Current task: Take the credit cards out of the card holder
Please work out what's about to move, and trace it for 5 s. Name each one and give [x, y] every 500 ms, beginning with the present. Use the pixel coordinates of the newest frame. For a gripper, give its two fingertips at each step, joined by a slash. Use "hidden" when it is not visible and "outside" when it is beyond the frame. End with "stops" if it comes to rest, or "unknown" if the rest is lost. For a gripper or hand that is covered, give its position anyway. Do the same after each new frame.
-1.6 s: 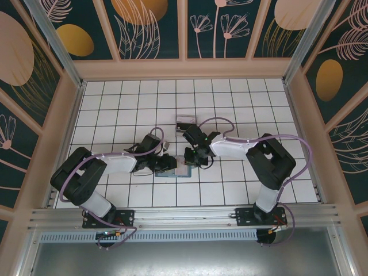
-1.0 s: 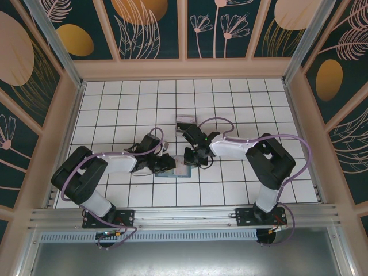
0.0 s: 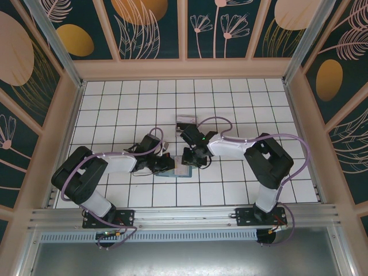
pale pink credit card: [181, 166] [180, 165] [178, 165] [177, 165] [177, 165] [175, 164] [172, 162] [173, 153] [177, 138] [182, 122] [187, 114]
robot's left gripper: [175, 167]/[175, 167] [174, 167]/[175, 167] [172, 166]/[172, 166] [170, 166]/[171, 166] [171, 168]/[174, 167] [172, 168]/[173, 167] [169, 165]/[170, 165] [165, 159]/[166, 159] [169, 136]/[170, 136] [175, 122]/[176, 122] [176, 114]/[176, 115]
robot's right gripper: [186, 164]/[191, 164] [188, 164]/[191, 164] [189, 164]/[191, 164] [189, 164]/[191, 164] [189, 164]/[190, 164] [189, 164]/[191, 164] [189, 164]/[191, 164] [189, 163]/[192, 164] [195, 153]/[200, 154] [209, 145]/[214, 148] [210, 145]/[215, 148]

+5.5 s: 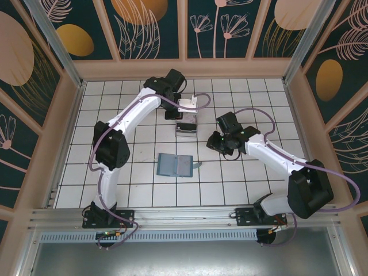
robot's left gripper: [181, 116]/[181, 116] [182, 120]/[182, 121] [183, 115]/[183, 116] [182, 113]/[182, 113] [183, 115]/[183, 116] [184, 116]/[184, 116] [184, 117]/[184, 120] [185, 113]/[185, 117] [180, 104]/[183, 108] [169, 109]/[175, 112] [178, 134]/[183, 135]
robot's right gripper: [210, 145]/[215, 148] [210, 146]/[215, 148] [212, 145]/[217, 147] [213, 146]/[218, 148] [213, 146]/[218, 149] [213, 146]/[218, 149] [213, 146]/[218, 149] [213, 146]/[218, 149] [208, 149]/[212, 151] [200, 155]/[206, 157] [198, 162]/[202, 163]

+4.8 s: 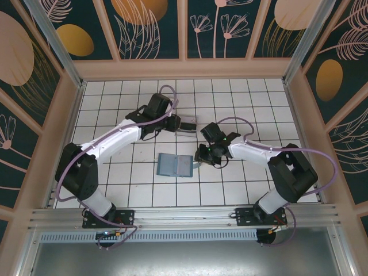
robot's left gripper: [174, 121]/[178, 122] [181, 154]/[185, 154] [188, 162]/[191, 161] [189, 166]/[193, 165] [187, 165]/[191, 164] [179, 164]/[184, 164] [172, 162]/[178, 162] [168, 161]/[175, 163] [162, 162]/[169, 164] [159, 165]/[165, 167] [157, 156]/[163, 158]

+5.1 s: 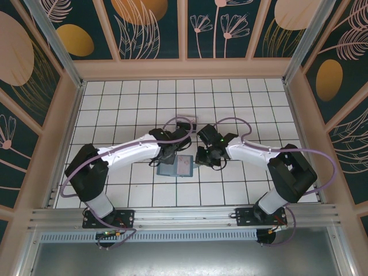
robot's left gripper: [157, 155]/[164, 157] [178, 154]/[185, 154] [176, 161]/[181, 160] [176, 163]/[180, 162] [175, 163]/[180, 163] [175, 165]/[179, 164] [176, 164]/[180, 164] [175, 164]/[179, 163] stops
robot's right gripper: [199, 162]/[202, 163] [199, 156]/[203, 157] [192, 159]/[195, 160] [191, 164]/[195, 165] stops

